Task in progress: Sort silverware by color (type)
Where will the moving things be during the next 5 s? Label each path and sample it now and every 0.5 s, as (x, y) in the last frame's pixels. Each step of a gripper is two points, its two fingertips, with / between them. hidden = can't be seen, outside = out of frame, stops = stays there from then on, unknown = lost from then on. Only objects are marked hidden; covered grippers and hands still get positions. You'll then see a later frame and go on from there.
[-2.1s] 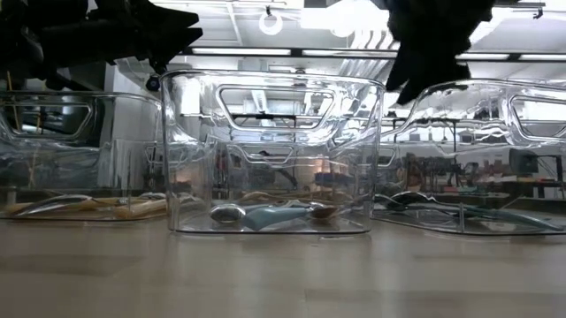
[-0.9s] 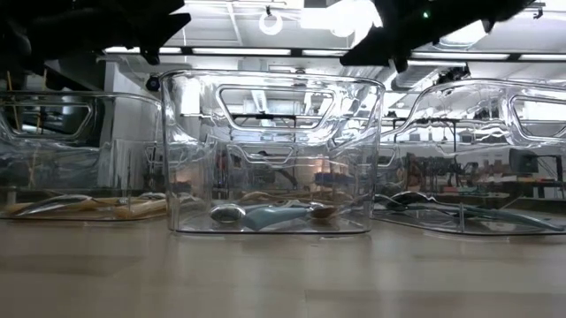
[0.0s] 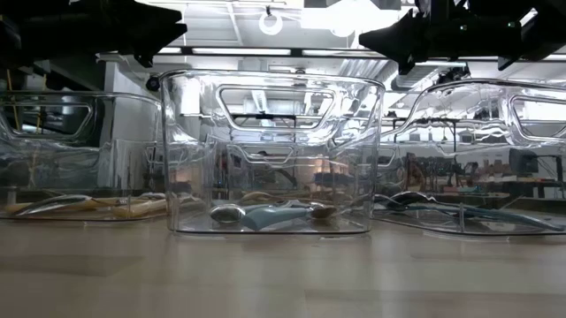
robot's left gripper: (187, 26)/(182, 16) (187, 28)/(182, 17) (185, 20)/(180, 8) (184, 2)/outside outside (168, 2)/(168, 2) (149, 3)/(149, 3) (140, 11)/(140, 11) (141, 36)/(141, 36) (148, 57)/(148, 57) (145, 51)/(145, 51)
robot's right gripper: (359, 40)/(359, 40) (359, 42)/(359, 42) (359, 43)/(359, 43) (359, 43)/(359, 43) (359, 43)/(359, 43) (359, 44)/(359, 44) (359, 46)/(359, 46) (359, 47)/(359, 47) (359, 47)/(359, 47) (359, 50)/(359, 50) (359, 57)/(359, 57)

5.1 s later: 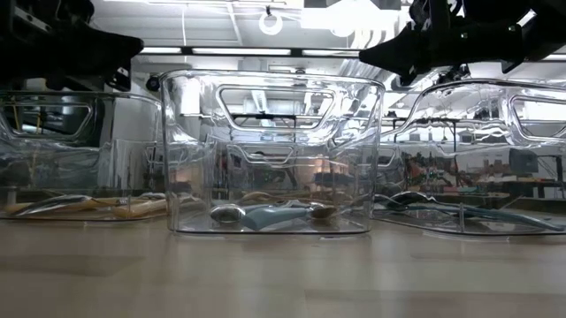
robot's left gripper: (143, 46)/(143, 46) (141, 50)/(141, 50) (141, 50)/(141, 50) (135, 33)/(135, 33) (124, 4)/(124, 4) stops
robot's right gripper: (359, 58)/(359, 58) (359, 57)/(359, 57) (359, 57)/(359, 57) (359, 57)/(359, 57) (359, 57)/(359, 57) (359, 59)/(359, 59) (403, 36)/(403, 36) (432, 29)/(432, 29) (434, 40)/(434, 40) (436, 64)/(436, 64) (440, 94)/(440, 94)

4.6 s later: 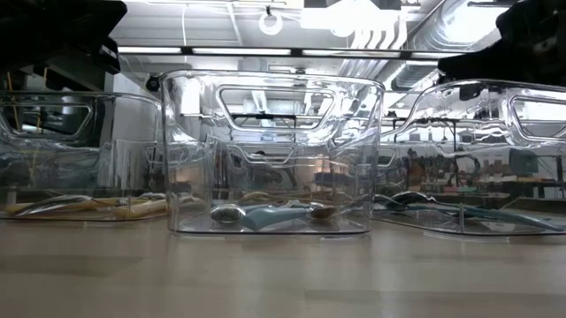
robot's right gripper: (438, 66)/(438, 66) (440, 99)/(440, 99) (438, 114)/(438, 114) (439, 114)/(439, 114) (442, 85)/(442, 85) (445, 76)/(445, 77) stops

